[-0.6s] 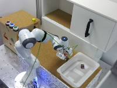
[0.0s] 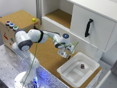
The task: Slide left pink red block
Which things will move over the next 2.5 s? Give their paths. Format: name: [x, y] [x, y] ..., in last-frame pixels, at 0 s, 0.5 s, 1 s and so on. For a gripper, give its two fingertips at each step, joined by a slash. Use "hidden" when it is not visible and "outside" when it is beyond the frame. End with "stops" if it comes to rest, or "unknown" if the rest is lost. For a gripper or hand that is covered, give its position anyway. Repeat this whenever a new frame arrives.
gripper: [70, 53]/[64, 49] [71, 52]/[65, 49] [70, 54]/[66, 52] [70, 55]/[69, 55] [69, 55]/[69, 55] [66, 54]/[66, 54]

